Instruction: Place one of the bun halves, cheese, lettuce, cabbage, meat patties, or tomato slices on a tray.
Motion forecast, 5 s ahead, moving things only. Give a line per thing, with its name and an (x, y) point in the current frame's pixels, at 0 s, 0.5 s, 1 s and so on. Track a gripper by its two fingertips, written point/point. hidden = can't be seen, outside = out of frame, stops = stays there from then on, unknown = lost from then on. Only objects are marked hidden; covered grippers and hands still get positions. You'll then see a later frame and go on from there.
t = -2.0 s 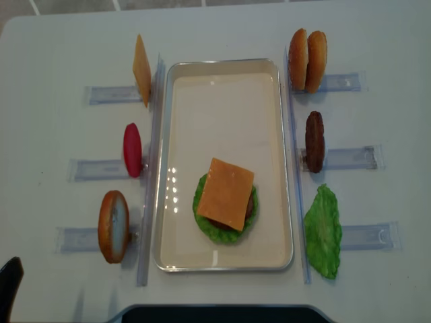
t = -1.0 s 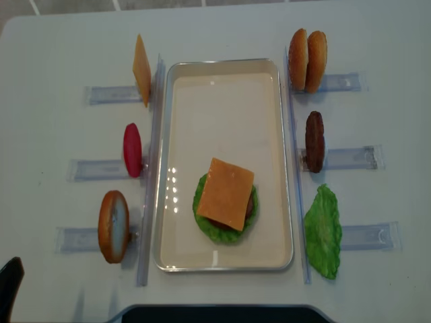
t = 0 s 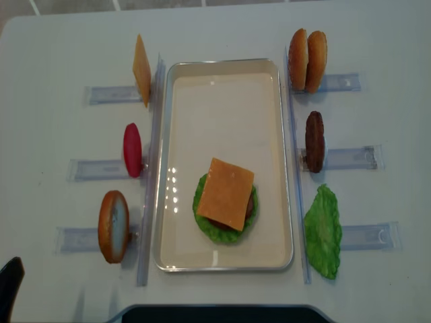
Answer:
left black gripper: (0, 259)/(18, 258) (0, 259)/(18, 258) (0, 259)/(18, 258) (0, 259)/(11, 257) (0, 258)/(4, 257) (0, 258)/(1, 257) stops
right black gripper: outside outside outside outside (399, 55)/(430, 58) (382, 41)/(415, 43) (354, 25)/(388, 26) (315, 27)/(348, 30) (290, 38)/(321, 40) (286, 54)/(314, 56) (287, 64)/(307, 64)

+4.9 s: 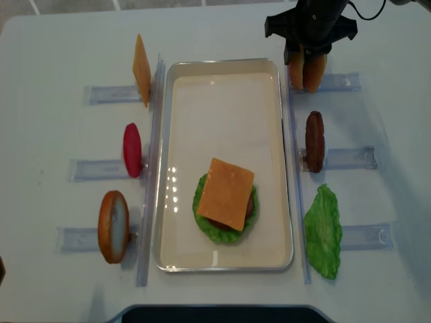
sesame top bun: (296, 59) (296, 59) (288, 40) (257, 113) (228, 173) (216, 185) (215, 193) (217, 195) (225, 194) stops
right black gripper: (286, 64)/(307, 64) (289, 63)/(305, 64) (283, 41)/(300, 41) (256, 118)/(271, 119) (230, 179)/(243, 181) (218, 188)/(231, 190) (217, 194)/(230, 195) (218, 198)/(231, 198) (222, 195)/(239, 197) (232, 173)/(264, 182) (316, 143)/(341, 155)

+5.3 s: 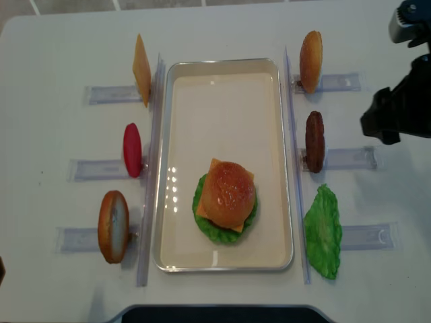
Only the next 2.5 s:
right black gripper: (362, 127)/(385, 141) (424, 130)/(430, 153) outside outside outside outside

